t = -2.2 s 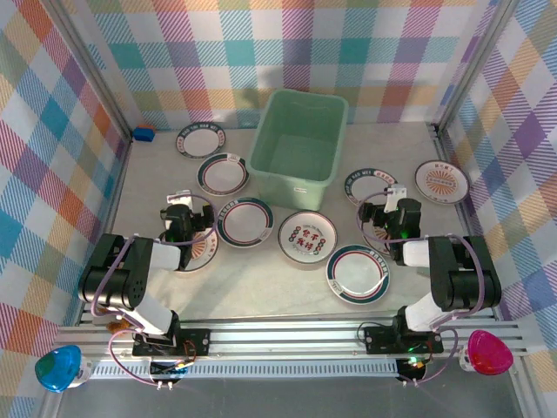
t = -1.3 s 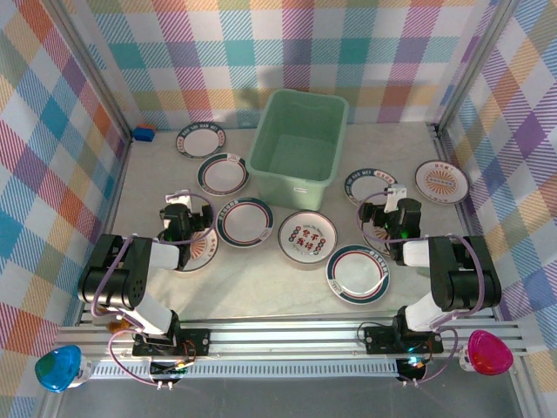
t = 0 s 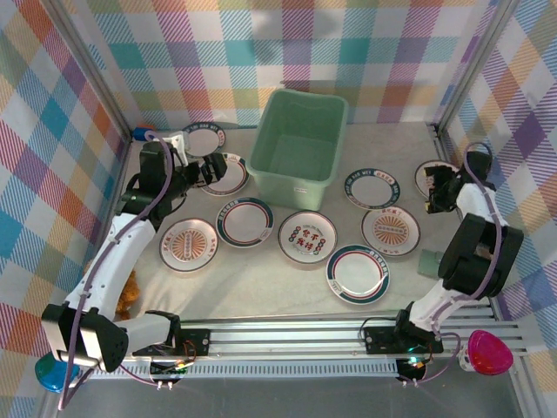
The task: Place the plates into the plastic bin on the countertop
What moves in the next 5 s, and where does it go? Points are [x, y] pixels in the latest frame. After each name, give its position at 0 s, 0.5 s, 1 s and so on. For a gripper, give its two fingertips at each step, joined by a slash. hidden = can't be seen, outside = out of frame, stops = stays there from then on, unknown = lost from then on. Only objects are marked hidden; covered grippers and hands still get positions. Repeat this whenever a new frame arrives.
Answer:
orange sunburst plate: [441, 182] [441, 182] [441, 182] [437, 181] [426, 178] [416, 182] [415, 178] [415, 173] [423, 164] [426, 142] [404, 131]
robot's left gripper: [192, 167]/[221, 160] [196, 162]/[225, 155] [197, 165]/[226, 157] [195, 165]/[224, 157] [194, 164]/[223, 156] [198, 167]/[227, 158] [208, 169]/[236, 160] [206, 175]/[233, 162] [209, 184]/[237, 171] [221, 165]/[249, 155] [240, 154]/[263, 150]
robot's right gripper: [426, 176]/[427, 201] [432, 177]/[431, 199] [429, 187]/[428, 206] [427, 195]/[427, 205] [424, 197]/[424, 201] [416, 200]/[418, 208] [418, 194]/[420, 202] [419, 192]/[419, 193] [430, 181]/[430, 181] [435, 166]/[435, 166] [417, 150]/[417, 150]

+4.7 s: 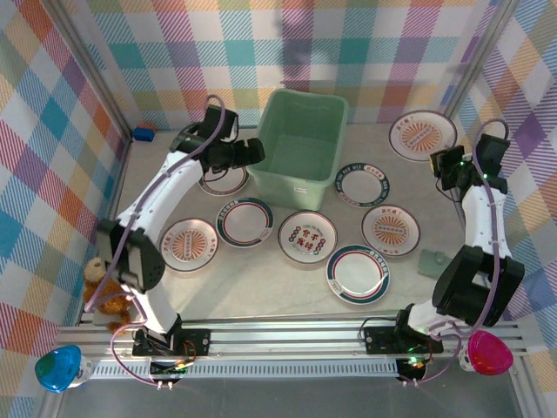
orange sunburst plate: [423, 136] [391, 127] [375, 123] [359, 122] [349, 121] [331, 124] [309, 134] [298, 141] [297, 146] [292, 161] [290, 167]
teal and red rimmed plate: [245, 222] [245, 222] [243, 228] [242, 235] [239, 246] [237, 252] stops
green plastic bin: [298, 148] [298, 148] [294, 151] [293, 155] [296, 168] [296, 174] [295, 174] [300, 175] [305, 176] [305, 176] [299, 172]
orange sunburst plate: [189, 245] [189, 245] [185, 247] [183, 248] [179, 249] stops
white plate with red characters: [307, 237] [307, 237] [307, 239] [305, 241] [300, 258] [297, 265] stops
robot's left gripper: [231, 162]/[258, 155] [243, 158]/[260, 156] [245, 173]/[255, 171] [247, 183]/[254, 180] [248, 196]/[254, 194] [244, 206]/[256, 201] [238, 182]/[260, 175] [253, 197]/[272, 192] [256, 195]/[276, 190] [226, 177]/[249, 171] [222, 190]/[245, 184]
robot's right gripper: [431, 158]/[431, 158] [407, 150]/[407, 150] [393, 145]/[393, 146] [380, 144]/[381, 144] [371, 141]/[371, 142] [357, 146]/[357, 146] [324, 143]/[325, 143] [320, 149]/[320, 149] [313, 155]/[313, 155] [308, 168]/[308, 168] [304, 175]/[304, 175]

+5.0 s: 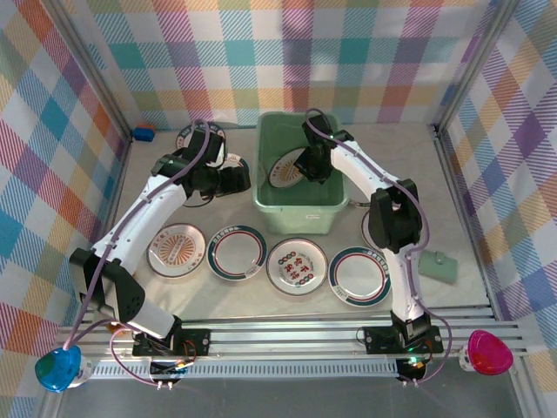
robot's left gripper: [222, 189]/[245, 184] [220, 191]/[243, 186] [215, 191]/[238, 184] [204, 198]/[227, 189] [209, 238]/[229, 231] [205, 256]/[224, 250] [206, 271]/[225, 262] [210, 267]/[228, 259] [213, 268]/[225, 262] [215, 263]/[220, 260] [215, 257]/[217, 256]
robot's right gripper: [304, 175]/[304, 175] [299, 172]/[309, 180] [290, 150]/[313, 168] [295, 136]/[322, 151] [314, 173]/[333, 180] [322, 187]/[338, 194] [320, 186]/[336, 193] [322, 191]/[336, 197] [323, 191]/[337, 197] [323, 189]/[344, 197] [324, 189]/[345, 198]

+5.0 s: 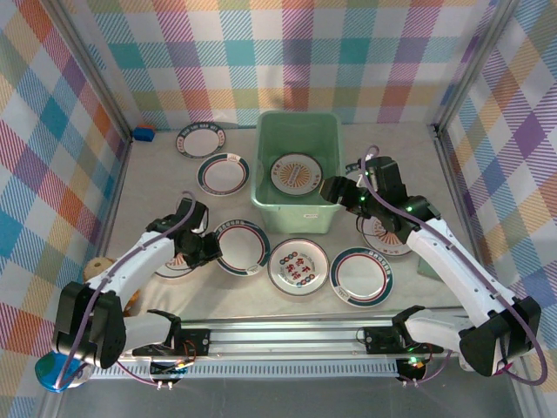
teal and red rimmed plate: [240, 247] [229, 239] [209, 209] [202, 169] [233, 164] [264, 159] [272, 158] [273, 160] [276, 157] [285, 143] [299, 141]
robot's left gripper: [215, 257]/[217, 256] [212, 252]/[213, 252] [184, 221]/[184, 221] [180, 168]/[180, 168] [222, 160]/[222, 160] [240, 170]/[240, 170] [243, 174]/[243, 173] [245, 172]/[245, 172] [240, 174]/[246, 172] [215, 161]/[232, 152] [240, 174]/[256, 166]
robot's right gripper: [324, 189]/[345, 198] [324, 188]/[344, 198] [319, 186]/[338, 195] [306, 165]/[325, 172] [295, 154]/[309, 158] [300, 163]/[312, 166] [303, 168]/[308, 170] [300, 168]/[305, 170] [302, 167]/[303, 168] [310, 146]/[311, 147] [317, 153]/[317, 153]

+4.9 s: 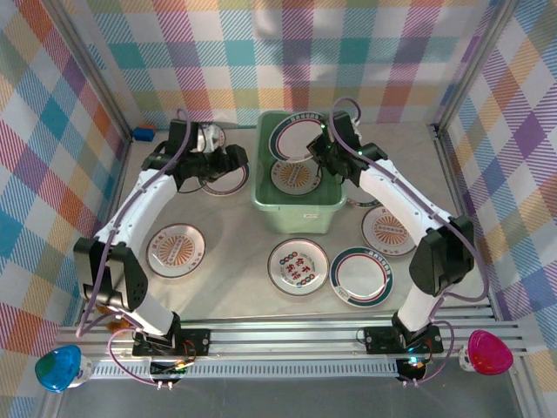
teal and red rimmed plate: [299, 138] [296, 152] [294, 155] [293, 162] [292, 169] [291, 171] stops
robot's left gripper: [232, 169]/[248, 160] [250, 180]/[263, 173] [257, 190]/[266, 184] [259, 188]/[266, 184] [260, 188]/[266, 184] [260, 188]/[266, 184] [260, 188]/[266, 184] [259, 188]/[266, 184] [258, 189]/[265, 185] [257, 189]/[265, 185] [252, 191]/[259, 187]
robot's right gripper: [317, 149]/[318, 149] [314, 162]/[314, 163] [308, 166]/[308, 166] [306, 175]/[306, 175] [307, 175]/[307, 176] [305, 175]/[307, 180] [296, 159]/[310, 183] [292, 156]/[308, 179] [291, 160]/[307, 183] [288, 159]/[305, 182] [272, 120]/[300, 134]

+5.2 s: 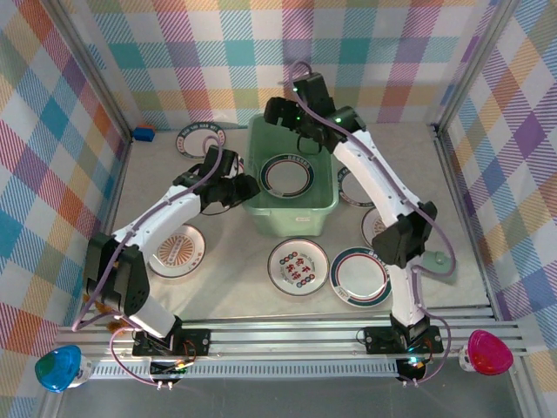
teal and red rimmed plate: [287, 176] [287, 176] [287, 176] [286, 176] [282, 177] [280, 177] [272, 182] [271, 182] [271, 182] [272, 181] [275, 180]
green plastic bin: [291, 174] [292, 174] [291, 174] [291, 174] [286, 175] [284, 176] [278, 180] stops
teal and red rimmed plate: [223, 174] [223, 174] [223, 174] [223, 174] [223, 174] [223, 174] [221, 170] [218, 170] [218, 170] [219, 167] [220, 163]
robot's left gripper: [250, 195]/[257, 191] [236, 198]/[255, 189] [208, 168]/[225, 158] [220, 162]/[235, 152] [222, 156]/[238, 145] [219, 151]/[235, 140] [202, 170]/[218, 158] [192, 184]/[208, 172] [191, 184]/[205, 172] [199, 180]/[204, 175] [202, 166]/[203, 165]
robot's right gripper: [274, 111]/[305, 120] [325, 127]/[354, 133] [321, 142]/[342, 144] [316, 147]/[330, 148] [314, 152]/[323, 153] [316, 154]/[321, 154] [305, 152]/[314, 151] [304, 146]/[316, 144] stops

